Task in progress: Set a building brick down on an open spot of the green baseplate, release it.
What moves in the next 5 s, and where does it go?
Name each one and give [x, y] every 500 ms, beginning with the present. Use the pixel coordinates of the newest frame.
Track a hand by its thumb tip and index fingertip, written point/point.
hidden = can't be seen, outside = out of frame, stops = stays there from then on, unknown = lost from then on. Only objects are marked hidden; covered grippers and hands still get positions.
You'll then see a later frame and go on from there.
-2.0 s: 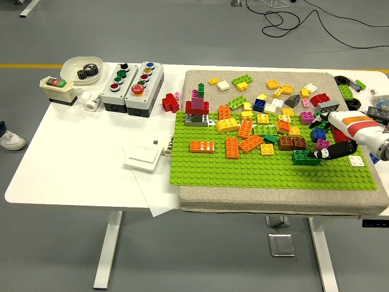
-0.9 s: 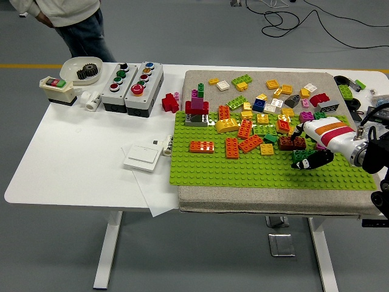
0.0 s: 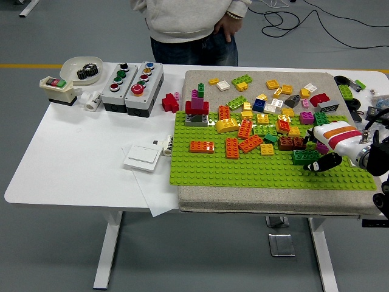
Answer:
dark green 2x4 brick: [306, 158] [306, 158] [306, 158] [306, 158] [306, 159] [307, 159] [306, 159] [305, 158] [295, 163] [272, 178] [265, 173]
robot hand: [303, 167]/[304, 145] [301, 169]/[303, 148] [301, 170]/[303, 149] [302, 169]/[305, 149] [303, 169]/[305, 150] [301, 168]/[306, 152] [300, 167]/[306, 153] [300, 167]/[304, 151] [290, 171]/[292, 155] [267, 185]/[268, 169] [260, 182]/[260, 165]
human hand on the left: outside outside outside outside outside outside [189, 24]/[187, 31] [225, 11]/[227, 9] [235, 7]/[240, 3] [235, 2]/[241, 2] [236, 5]/[230, 10]
human hand on the right: [215, 32]/[229, 42] [229, 54]/[235, 60] [270, 102]/[281, 113] [266, 120]/[280, 139] [265, 112]/[280, 130] [242, 39]/[241, 48] [228, 28]/[230, 36] [208, 18]/[208, 25] [201, 17]/[200, 23] [199, 16]/[197, 24] [211, 36]/[210, 44]

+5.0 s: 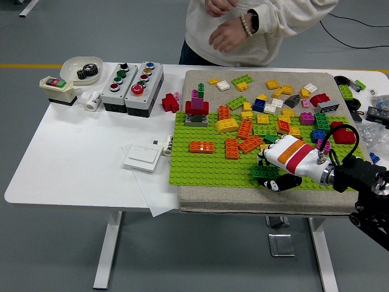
dark green 2x4 brick: [265, 173] [262, 175] [261, 176] [261, 179] stops
robot hand: [260, 182]/[260, 165] [257, 182]/[258, 166] [256, 184]/[257, 168] [255, 187]/[256, 171] [255, 188]/[257, 171] [257, 191]/[256, 172] [258, 190]/[254, 170] [258, 188]/[253, 166] [260, 182]/[254, 159] [265, 189]/[258, 158] [263, 208]/[256, 180]
human hand on the left: [236, 5]/[230, 10] [165, 47]/[172, 49] [140, 64]/[133, 63] stops
human hand on the right: [211, 36]/[210, 44] [274, 60]/[277, 64] [276, 66]/[294, 69] [280, 70]/[294, 72] stops

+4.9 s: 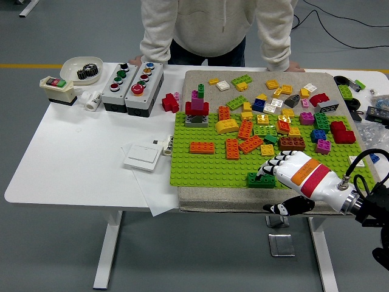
robot hand: [263, 207]/[257, 179] [261, 212]/[255, 184] [261, 210]/[255, 184] [261, 211]/[256, 186] [261, 212]/[257, 188] [261, 210]/[256, 186] [263, 187]/[262, 164] [278, 153]/[282, 132] [290, 147]/[295, 129] [290, 149]/[296, 132] [290, 152]/[296, 136]
human hand on the right: [280, 70]/[294, 72] [280, 70]/[294, 72] [280, 70]/[294, 72] [280, 70]/[294, 72] [280, 70]/[294, 72] [280, 70]/[294, 72] [280, 70]/[294, 72] [288, 57]/[301, 59] [248, 81]/[260, 96] [239, 91]/[250, 109] [240, 92]/[250, 110]

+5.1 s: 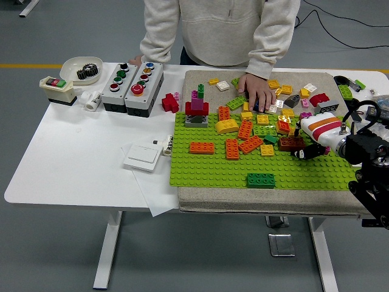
brown 2x2 brick: [298, 144] [298, 144] [298, 144] [299, 144] [299, 142] [297, 139] [298, 138] [292, 160] [286, 175] [283, 173] [279, 173]
robot hand: [291, 153]/[296, 136] [290, 155]/[298, 138] [290, 154]/[297, 139] [291, 152]/[299, 138] [292, 148]/[299, 134] [292, 145]/[298, 131] [294, 144]/[300, 130] [289, 167]/[292, 151] [283, 183]/[285, 166] [280, 179]/[282, 163] [276, 179]/[278, 164]

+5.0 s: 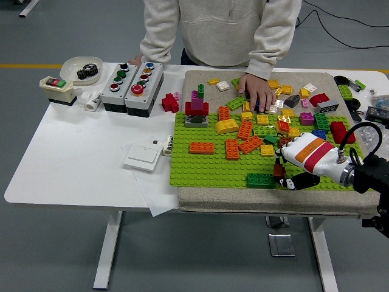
brown 2x2 brick: [279, 173] [277, 173] [274, 176] stops
robot hand: [276, 179]/[278, 164] [273, 180]/[275, 164] [269, 183]/[270, 168] [264, 183]/[266, 168] [264, 184]/[267, 169] [264, 185]/[266, 170] [264, 185]/[266, 170] [265, 187]/[266, 170] [265, 187]/[266, 169] [266, 189]/[257, 158] [274, 182]/[272, 153]

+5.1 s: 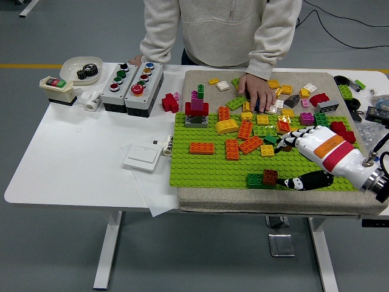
robot hand: [276, 181]/[275, 153] [273, 199]/[274, 174] [268, 205]/[269, 179] [266, 206]/[268, 180] [266, 206]/[268, 181] [266, 206]/[268, 181] [266, 207]/[268, 182] [267, 208]/[269, 183] [267, 207]/[269, 182] [266, 193]/[270, 171] [267, 172]/[273, 151]
human hand on the left: [140, 65]/[132, 64] [140, 65]/[132, 64] [140, 65]/[132, 64] [140, 65]/[132, 64] [140, 65]/[132, 64] [140, 65]/[132, 64] [140, 65]/[132, 64] [140, 65]/[132, 64] [139, 63]/[133, 62] [122, 37]/[119, 42] [77, 5]/[75, 9]
human hand on the right: [241, 92]/[251, 111] [241, 92]/[251, 111] [241, 92]/[251, 111] [241, 92]/[251, 111] [241, 92]/[251, 111] [241, 92]/[251, 111] [241, 92]/[251, 111] [242, 91]/[252, 108] [241, 77]/[249, 87] [204, 40]/[209, 44] [143, 40]/[150, 47]

